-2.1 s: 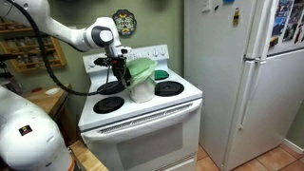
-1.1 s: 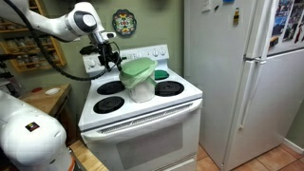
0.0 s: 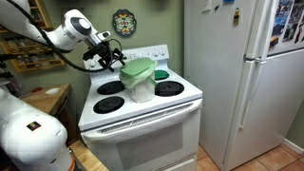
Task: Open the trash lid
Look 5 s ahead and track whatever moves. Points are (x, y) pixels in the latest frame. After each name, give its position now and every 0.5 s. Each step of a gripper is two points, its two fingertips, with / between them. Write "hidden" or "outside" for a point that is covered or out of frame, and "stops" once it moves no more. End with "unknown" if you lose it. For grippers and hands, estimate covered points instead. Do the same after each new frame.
gripper: (124, 65)/(114, 71) (126, 64)/(117, 72) (126, 66)/(117, 74) (127, 64)/(118, 74) (128, 65)/(119, 75) (129, 66)/(120, 76) (129, 64)/(121, 74) (129, 60)/(121, 71) (128, 64)/(120, 75) (129, 64)/(121, 75) (130, 64)/(122, 75)

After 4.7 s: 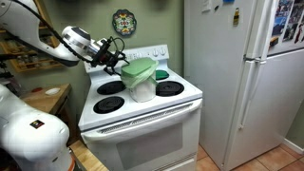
green trash can lid: (140, 66) (140, 66) (141, 63) (142, 56) (143, 49) (146, 47) (149, 45) (149, 45) (144, 46) (143, 46) (138, 59)
gripper: (129, 63)/(121, 75) (130, 63)/(123, 75) (131, 56)/(124, 68) (133, 48)/(127, 60) (137, 35)/(132, 46) (140, 29)/(136, 39) (144, 24)/(141, 33) (147, 26)/(144, 33) (139, 29)/(135, 35) (132, 24)/(129, 31) (122, 31)/(119, 35)

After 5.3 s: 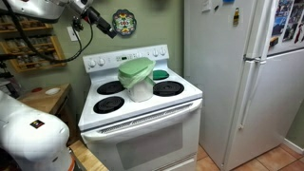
gripper: (117, 35)/(114, 37) (115, 52)/(109, 55) (117, 67)/(108, 72) (118, 68)/(109, 74) (121, 66)/(111, 74) (123, 66)/(114, 74) (126, 66)/(117, 76) (128, 66)/(120, 76) (128, 65)/(120, 75) (127, 57)/(120, 68) (127, 62)/(119, 71)

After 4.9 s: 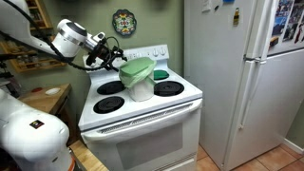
green trash can lid: (137, 66) (137, 66) (137, 66) (139, 65) (140, 63) (140, 56) (143, 50) (146, 46) (148, 45) stops
gripper: (127, 61)/(119, 71) (127, 64)/(119, 73) (128, 66)/(120, 76) (129, 64)/(121, 74) (129, 57)/(122, 68) (133, 44)/(127, 57) (137, 33)/(133, 45) (144, 28)/(140, 39) (149, 26)/(145, 35) (149, 28)/(146, 37) (144, 23)/(141, 31)

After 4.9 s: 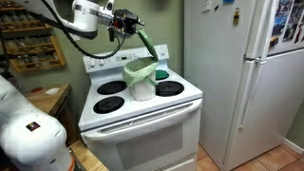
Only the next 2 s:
gripper: (145, 24)/(142, 32) (144, 23)/(140, 31) (137, 26)/(134, 33) (124, 25)/(123, 33) (112, 37)/(110, 41)

